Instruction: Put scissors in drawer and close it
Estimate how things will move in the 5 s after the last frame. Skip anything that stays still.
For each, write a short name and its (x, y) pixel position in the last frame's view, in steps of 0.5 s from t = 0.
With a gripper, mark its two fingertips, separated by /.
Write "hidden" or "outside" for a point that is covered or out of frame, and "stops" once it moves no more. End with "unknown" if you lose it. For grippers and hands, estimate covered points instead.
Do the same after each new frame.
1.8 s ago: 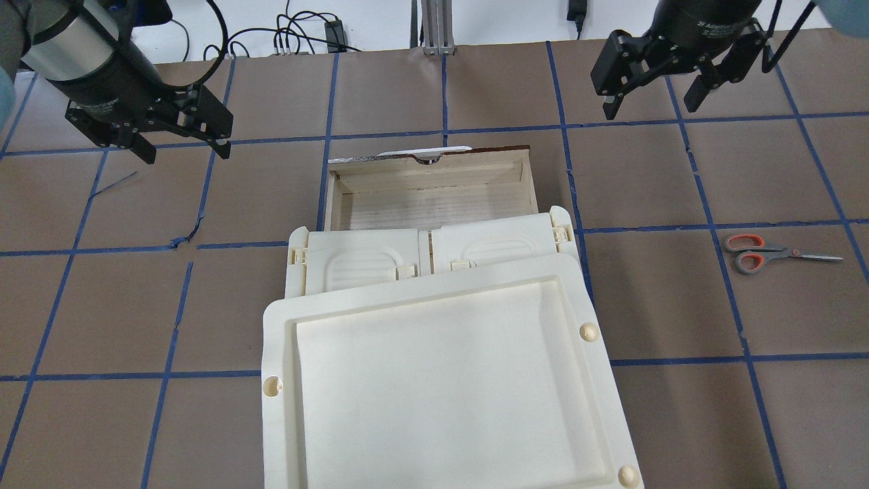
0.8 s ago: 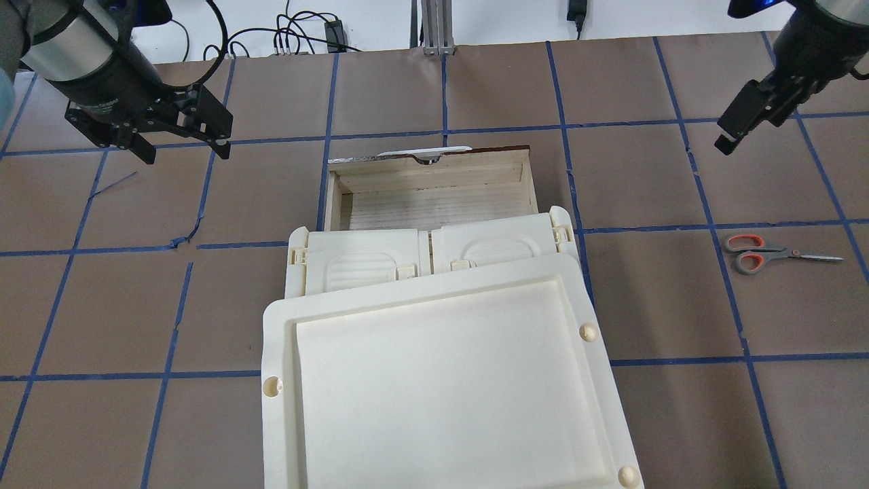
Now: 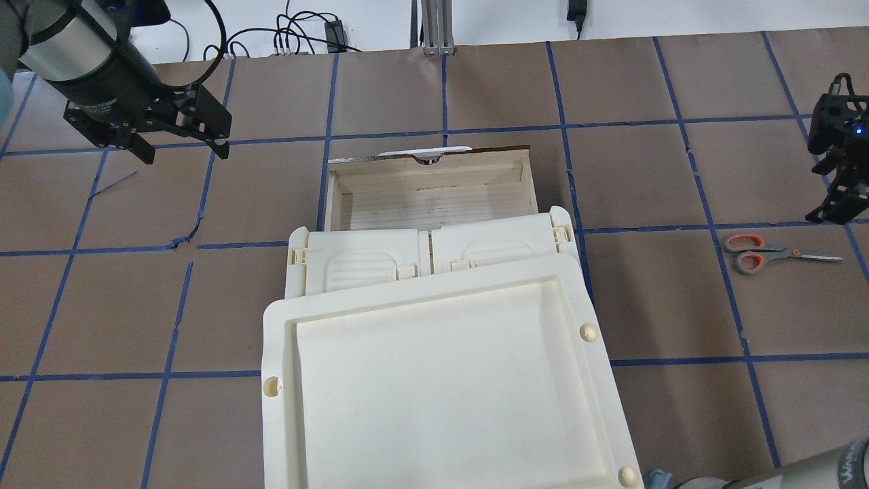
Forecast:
orange-handled scissors: (779, 254) (779, 254) (779, 254) (779, 254) (779, 254) (779, 235) (762, 200) (646, 170) (529, 140) (452, 150) (423, 178)
robot's right gripper: (811, 216)/(818, 172) (819, 261)/(814, 213) (798, 265)/(792, 219) (791, 271)/(779, 227) (788, 272)/(777, 234) (784, 258)/(779, 243) (775, 197)/(771, 182) (678, 126)/(673, 109) (533, 128)/(531, 111) (446, 160)/(445, 144) (428, 187)/(428, 171)

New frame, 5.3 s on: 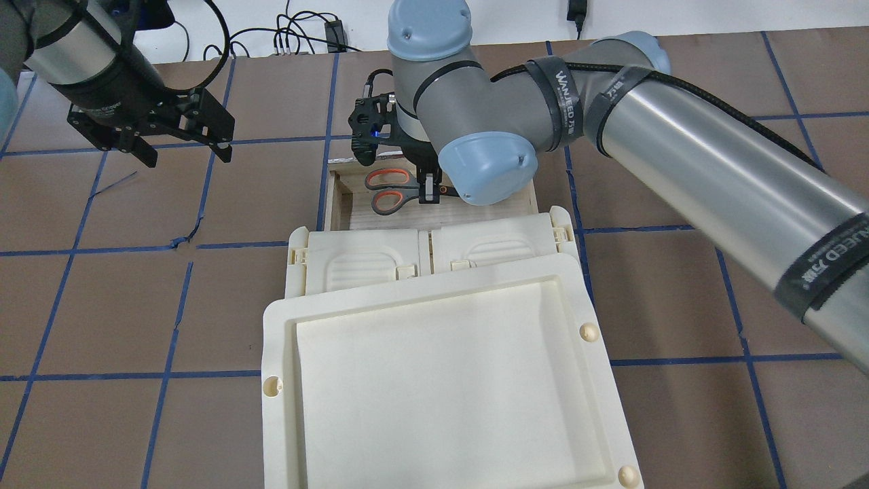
orange-handled scissors: (421, 192) (421, 201) (421, 209) (420, 214) (420, 217) (420, 217) (420, 217) (420, 217) (419, 219) (417, 227) hidden
wooden drawer with white handle: (430, 197) (430, 197) (430, 197) (430, 197) (430, 197) (430, 197) (430, 197) (430, 197) (430, 198) (428, 206) (428, 219)
robot's left gripper: (158, 160)/(226, 155) (140, 159)/(209, 158) (145, 123)/(208, 113) (207, 124)/(256, 112) (234, 131)/(278, 121) (271, 130)/(312, 117) (297, 153)/(338, 139) (310, 169)/(352, 155) (313, 181)/(355, 167) (310, 191)/(354, 176) (311, 205)/(355, 189)
robot's right gripper: (429, 200)/(429, 184) (430, 212)/(430, 196) (432, 219)/(432, 203) (431, 222)/(431, 206) (430, 232)/(430, 191) (436, 187)/(444, 135) (525, 129)/(558, 82) (620, 112)/(685, 91) (626, 122)/(703, 115) (631, 139)/(709, 131) (635, 154)/(713, 147)

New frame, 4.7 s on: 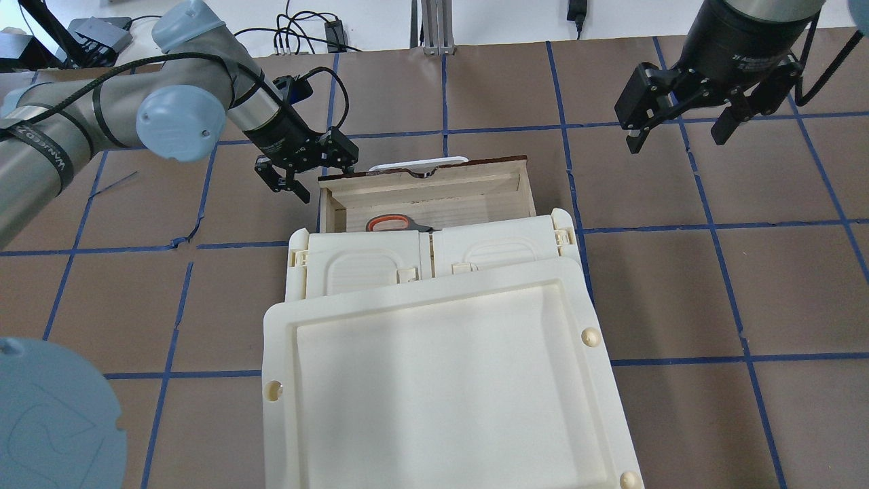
wooden drawer with white handle: (426, 209) (429, 228) (429, 242) (429, 254) (430, 266) hidden hidden hidden hidden hidden hidden
robot's left gripper: (310, 197)/(354, 182) (309, 214)/(355, 197) (304, 224)/(351, 207) (299, 235)/(348, 218) (297, 250)/(347, 229) (293, 269)/(345, 244) (291, 278)/(345, 252) (288, 230)/(338, 207) (222, 174)/(280, 161) (169, 187)/(239, 174) (147, 196)/(220, 189)

